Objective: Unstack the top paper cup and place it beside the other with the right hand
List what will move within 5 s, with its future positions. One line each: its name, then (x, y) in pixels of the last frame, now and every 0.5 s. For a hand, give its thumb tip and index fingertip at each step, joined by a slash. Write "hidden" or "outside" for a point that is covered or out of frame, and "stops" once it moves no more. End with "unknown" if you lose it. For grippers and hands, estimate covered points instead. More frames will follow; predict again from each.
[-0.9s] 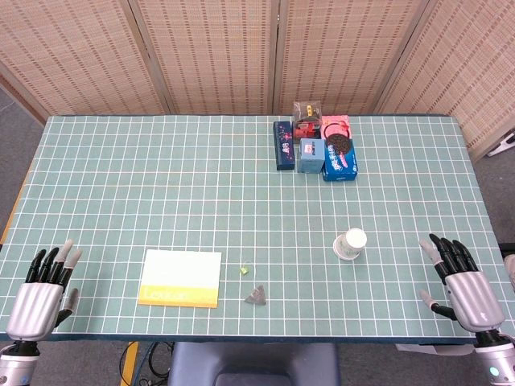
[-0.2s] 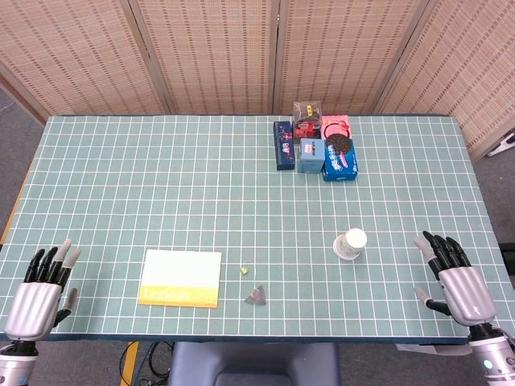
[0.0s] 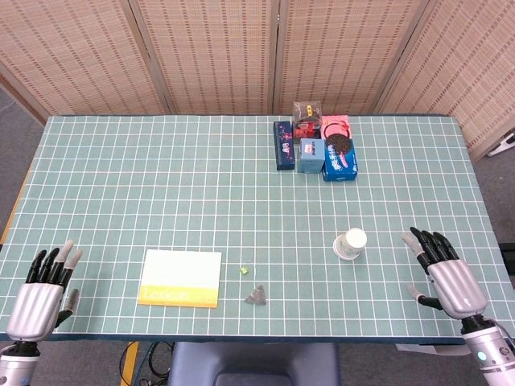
white paper cup: (350, 244) (350, 244) (350, 244) (350, 244) (350, 244) (350, 244) (350, 244) (352, 241) (358, 237) (380, 237) (398, 241)
right robot hand: (409, 285)/(403, 235) (389, 266)/(378, 224) (381, 255)/(369, 216) (374, 254)/(363, 217) (368, 254)/(357, 218) (364, 252)/(354, 221) (361, 251)/(352, 225) (360, 248)/(352, 224) (368, 245)/(360, 220) (392, 247)/(384, 219) (410, 250)/(404, 224)

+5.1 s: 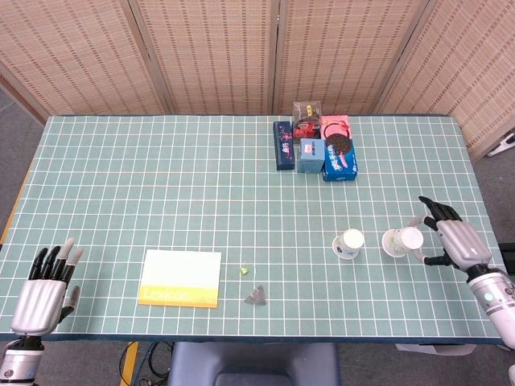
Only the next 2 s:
white paper cup: (402, 242) (395, 244) (389, 242) stops
right robot hand: (414, 251)/(408, 225) (406, 252)/(400, 227) (400, 250)/(393, 225) (398, 251)/(391, 217) (403, 261)/(397, 215)

